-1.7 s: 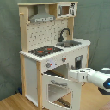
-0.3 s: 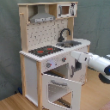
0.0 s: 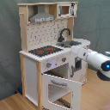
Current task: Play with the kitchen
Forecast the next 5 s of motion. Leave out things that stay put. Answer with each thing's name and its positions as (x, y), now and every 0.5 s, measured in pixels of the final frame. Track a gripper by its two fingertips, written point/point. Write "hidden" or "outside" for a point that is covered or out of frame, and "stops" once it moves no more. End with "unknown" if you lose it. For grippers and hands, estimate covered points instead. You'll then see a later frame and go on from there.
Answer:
gripper: (74, 48)/(82, 51) (72, 43)/(79, 48) (69, 40)/(76, 47) (66, 37)/(72, 45) (64, 33)/(69, 42) (64, 31)/(67, 40) (64, 30)/(66, 40) (64, 32)/(65, 41) (65, 33)/(64, 41) (66, 34)/(65, 41) (68, 36)/(66, 42)

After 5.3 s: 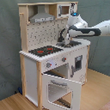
small steel pot: (67, 46) (67, 46) (67, 46) (67, 45) (67, 45) (66, 42) (63, 37) (58, 37) (52, 38) (49, 39) (46, 39)
gripper: (68, 38)/(67, 44) (69, 42)/(68, 47) (68, 45)/(68, 49) (67, 46)/(67, 50) (66, 48)/(66, 48) (65, 45)/(65, 45) (63, 40)/(63, 40) (58, 40)/(58, 40) (53, 41)/(53, 41) (50, 41)/(50, 41) (47, 42)/(47, 42)

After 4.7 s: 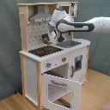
small steel pot: (48, 39) (45, 40) (42, 41) (45, 42) (48, 43) (51, 45) (52, 46) stops
gripper: (49, 42)/(49, 42) (46, 42)/(46, 42) (43, 44)/(43, 44) (46, 47)/(46, 47) (50, 45)/(50, 45) (53, 47)/(53, 47) (52, 45)/(55, 48) (51, 39)/(54, 43) (53, 35)/(56, 41) (53, 34)/(56, 40) (54, 33)/(57, 40)

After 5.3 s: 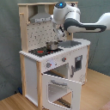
gripper: (55, 31)/(58, 39) (57, 29)/(61, 37) (60, 27)/(64, 36) (62, 27)/(67, 37) (64, 29)/(69, 38) (64, 31)/(70, 40) (62, 33)/(69, 42) (60, 33)/(67, 41) (58, 34)/(65, 41) (55, 37)/(63, 42) (52, 42)/(60, 45)

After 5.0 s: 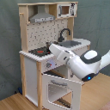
gripper: (52, 42)/(60, 45) (51, 50)/(58, 51) (52, 56)/(58, 57) (53, 62)/(58, 64) (54, 67)/(57, 70) (55, 70)/(57, 75) (55, 73)/(57, 80) (56, 77)/(58, 84) (56, 79)/(58, 88) (58, 80)/(60, 90) (60, 81)/(62, 92)

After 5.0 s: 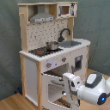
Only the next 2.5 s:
white oven door with window: (61, 95) (62, 94) (62, 94) (62, 92) (61, 88) (59, 87)
gripper: (60, 81)/(62, 92) (63, 83)/(65, 94) (66, 82)/(67, 93) (68, 78)/(70, 89) (68, 74)/(70, 83) (66, 71)/(69, 80)

